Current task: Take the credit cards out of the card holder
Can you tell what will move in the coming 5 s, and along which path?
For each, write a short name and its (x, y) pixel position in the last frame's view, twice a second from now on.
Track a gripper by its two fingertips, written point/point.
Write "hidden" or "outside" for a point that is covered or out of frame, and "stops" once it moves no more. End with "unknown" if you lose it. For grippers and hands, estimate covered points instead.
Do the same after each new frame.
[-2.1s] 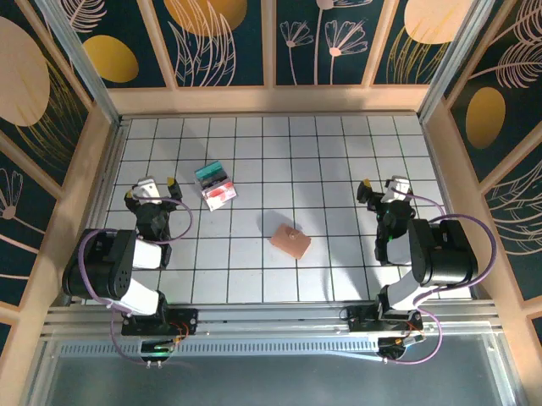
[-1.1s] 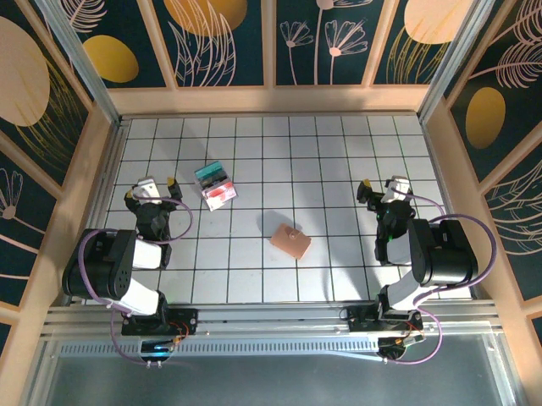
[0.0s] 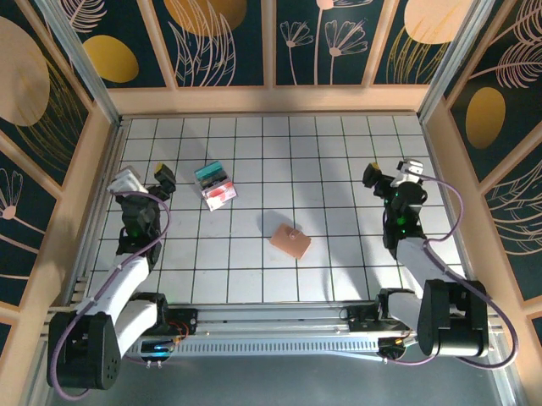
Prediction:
pink card holder: (290, 241) (290, 241) (290, 241) (291, 241) (290, 242) (284, 244) (283, 243) (278, 241) (276, 232) (281, 213) (286, 195)
robot's left gripper: (132, 180)/(159, 165) (195, 200)/(220, 191) (244, 227)/(267, 230) (255, 240)/(272, 244) (264, 239)/(273, 241) (258, 227)/(270, 228) (248, 225)/(268, 223) (238, 226)/(261, 220) (230, 218)/(251, 210) (253, 201)/(272, 199) (268, 194)/(284, 196)
robot's right gripper: (377, 163)/(408, 171) (346, 183)/(373, 188) (312, 201)/(328, 202) (294, 223)/(307, 224) (290, 236)/(302, 238) (287, 241)/(299, 243) (282, 243)/(295, 245) (283, 244)/(286, 244) (285, 231)/(285, 231) (296, 200)/(296, 200) (296, 197)/(296, 197)

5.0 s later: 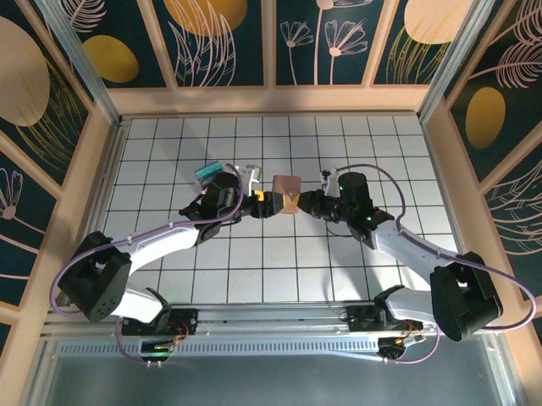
pink card holder: (286, 195) (286, 194) (287, 193) (284, 191) (282, 191) (282, 190) (282, 189) (282, 189) (282, 189) (287, 186) (291, 184)
robot's left gripper: (267, 194)/(284, 196) (273, 197)/(283, 199) (279, 198)/(280, 198) (275, 194)/(277, 194) (273, 195)/(274, 195) (273, 195)/(274, 195) (274, 194)/(275, 194) (274, 194)/(274, 194) (274, 193)/(275, 193) (274, 192)/(275, 192) (280, 190)/(281, 190)
robot's right gripper: (296, 198)/(296, 198) (296, 197)/(296, 197) (297, 198)/(297, 198) (292, 186)/(299, 188) (287, 179)/(295, 181) (281, 184)/(293, 186) (283, 185)/(292, 187) (288, 186)/(289, 186) (301, 182)/(308, 184) (301, 173)/(318, 174) (305, 184)/(317, 181)

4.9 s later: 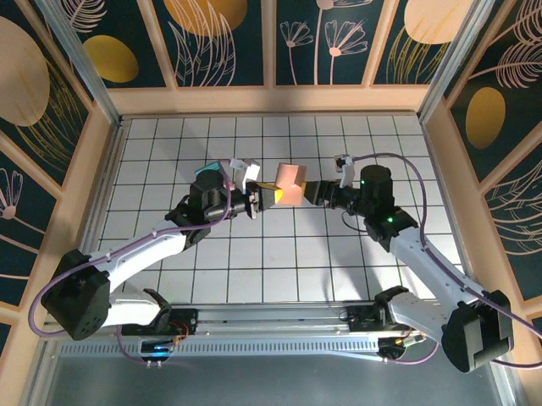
robot's left gripper: (280, 189)/(280, 190) (284, 188)/(284, 189) (286, 188)/(286, 189) (286, 185)/(286, 186) (285, 186)/(292, 192) (280, 182)/(292, 187) (276, 176)/(292, 180) stops
robot's right gripper: (304, 183)/(317, 181) (310, 188)/(317, 184) (309, 190)/(312, 185) (308, 186)/(309, 185) (305, 185)/(305, 185) (307, 180)/(308, 180) (302, 182)/(302, 182) stops

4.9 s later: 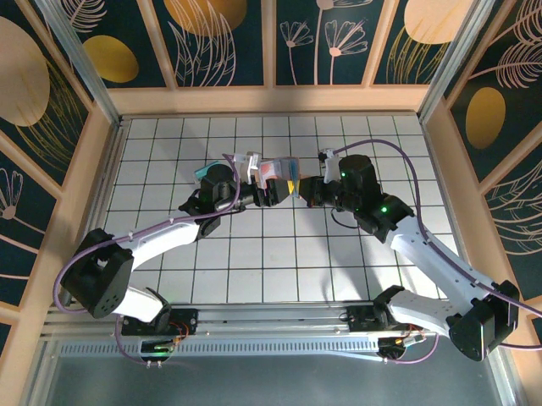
pink card holder: (283, 178) (283, 178) (283, 178) (283, 178) (285, 179) (288, 180) (287, 189) (294, 203) (288, 211) (287, 219) (289, 224)
teal credit card: (292, 178) (280, 178) (274, 178) (274, 179) (274, 181) (274, 184) (276, 191) (285, 205) (281, 212) (281, 221) (283, 225)
robot's left gripper: (276, 180)/(293, 182) (277, 180)/(293, 182) (279, 180)/(289, 182) (281, 181)/(282, 182) (282, 188)/(283, 188) (280, 188)/(281, 188) (280, 195)/(281, 196) (288, 209)/(289, 209) (284, 215)/(286, 215) (283, 224)/(284, 224) (284, 229)/(286, 229)
robot's right gripper: (299, 181)/(300, 181) (299, 179)/(299, 179) (299, 179)/(300, 179) (301, 175)/(306, 175) (307, 175)/(323, 175) (336, 175)/(356, 179) (352, 170)/(371, 176) (340, 172)/(358, 177) (334, 177)/(349, 182) (327, 180)/(343, 185) (324, 184)/(339, 188)

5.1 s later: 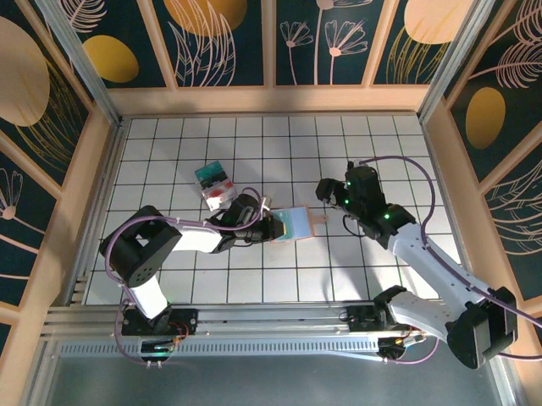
robot's left gripper: (284, 230)/(285, 230) (275, 233)/(284, 231) (264, 229)/(277, 227) (259, 222)/(274, 220) (253, 219)/(268, 217) (260, 230)/(266, 230) stops
robot's right gripper: (323, 184)/(338, 188) (319, 187)/(334, 191) (319, 187)/(334, 192) (315, 190)/(330, 194) (303, 208)/(313, 211) (284, 229)/(290, 230) (283, 231)/(286, 232) (284, 231)/(289, 232) (286, 230)/(289, 231) (288, 231)/(288, 231) (293, 228)/(293, 228)

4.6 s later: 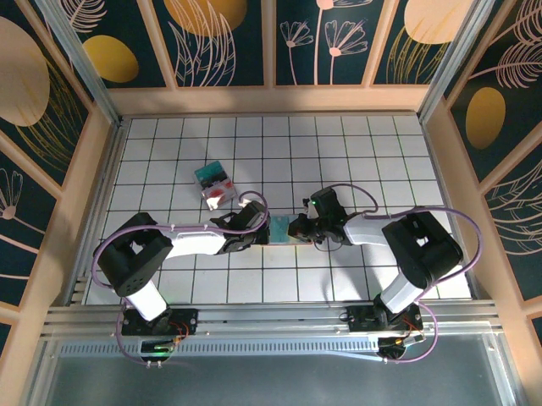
teal credit card: (279, 229) (281, 229) (283, 229) (285, 228) (287, 227) (289, 225) (301, 220) (314, 204) (311, 190) (302, 181) (298, 183)
robot's left gripper: (264, 230)/(265, 230) (263, 231)/(264, 231) (258, 217)/(274, 218) (260, 220)/(277, 222) (263, 220)/(276, 223) (263, 221)/(276, 223) (262, 221)/(276, 223) (253, 200)/(282, 202) (241, 185)/(267, 184) (269, 182)/(284, 187) (287, 180)/(294, 185)
robot's right gripper: (289, 230)/(289, 230) (293, 229)/(293, 229) (294, 230)/(294, 230) (294, 229)/(294, 229) (292, 229)/(295, 230) (294, 226)/(294, 226) (307, 222)/(307, 222) (321, 207)/(321, 207) (322, 193)/(322, 193) (310, 186)/(310, 186) (307, 188)/(307, 188)

